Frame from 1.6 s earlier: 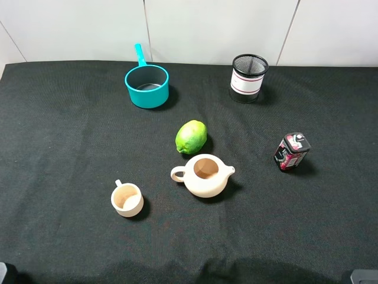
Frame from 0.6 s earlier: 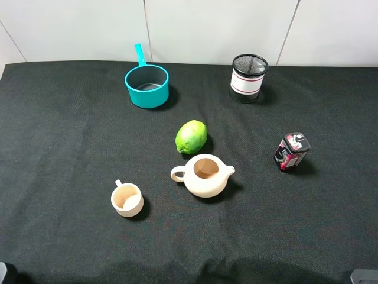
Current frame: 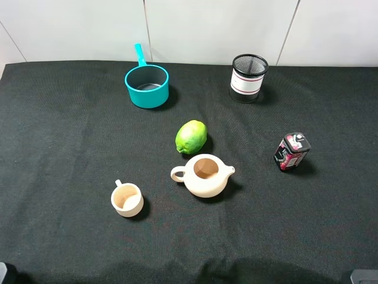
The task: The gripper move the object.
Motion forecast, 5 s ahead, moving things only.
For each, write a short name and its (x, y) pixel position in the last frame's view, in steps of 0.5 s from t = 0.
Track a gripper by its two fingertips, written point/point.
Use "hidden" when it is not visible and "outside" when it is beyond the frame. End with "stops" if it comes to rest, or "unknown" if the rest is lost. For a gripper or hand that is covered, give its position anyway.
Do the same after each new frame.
black robot gripper: outside outside (258, 98)/(254, 88) (209, 139)/(206, 126) (167, 170)/(169, 149) (132, 201)/(140, 170) (122, 215)/(131, 180) (122, 217)/(130, 180) (125, 217)/(133, 181) (127, 216)/(134, 180) (125, 215)/(132, 185)

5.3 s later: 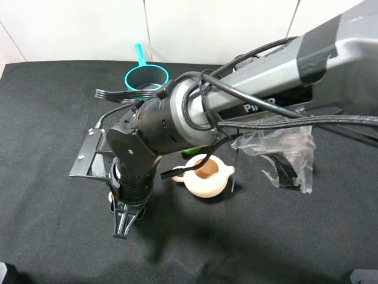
small beige cup: (125, 198) (125, 197) (125, 194) (125, 189) (123, 180) (115, 161) (133, 141) (156, 106) (184, 87) (221, 73) (258, 60)
black robot gripper: (124, 211)/(129, 189) (124, 211)/(129, 189) (123, 207)/(130, 185) (121, 203)/(131, 181) (118, 195)/(131, 171) (108, 179)/(123, 153) (125, 158)/(143, 131) (146, 122)/(169, 102) (173, 99)/(194, 84) (209, 84)/(231, 72) (246, 69)/(269, 60)

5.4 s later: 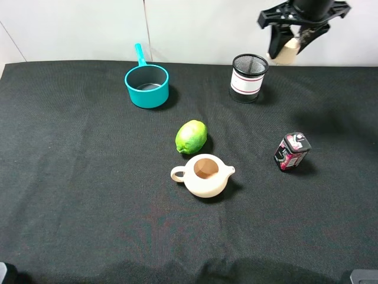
small beige cup: (284, 51) (297, 56) (298, 65) (290, 75) (291, 83) (293, 86) (290, 90) stops
black robot gripper: (272, 57)/(295, 51) (285, 62)/(307, 58) (286, 71)/(308, 68) (279, 80)/(300, 77) (280, 88)/(300, 87) (283, 91)/(303, 90) (280, 94)/(299, 94) (279, 93)/(301, 93) (278, 89)/(305, 90) (277, 86)/(309, 88) (285, 76)/(319, 78)

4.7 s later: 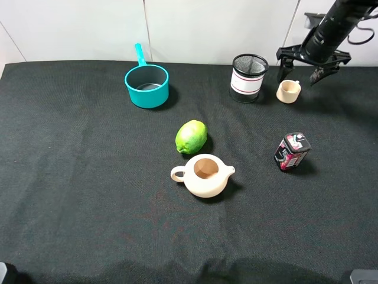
black robot gripper: (279, 82)/(311, 85) (289, 73)/(324, 75) (302, 58)/(341, 60) (319, 36)/(363, 38) (349, 25)/(376, 27) outside outside outside outside outside outside

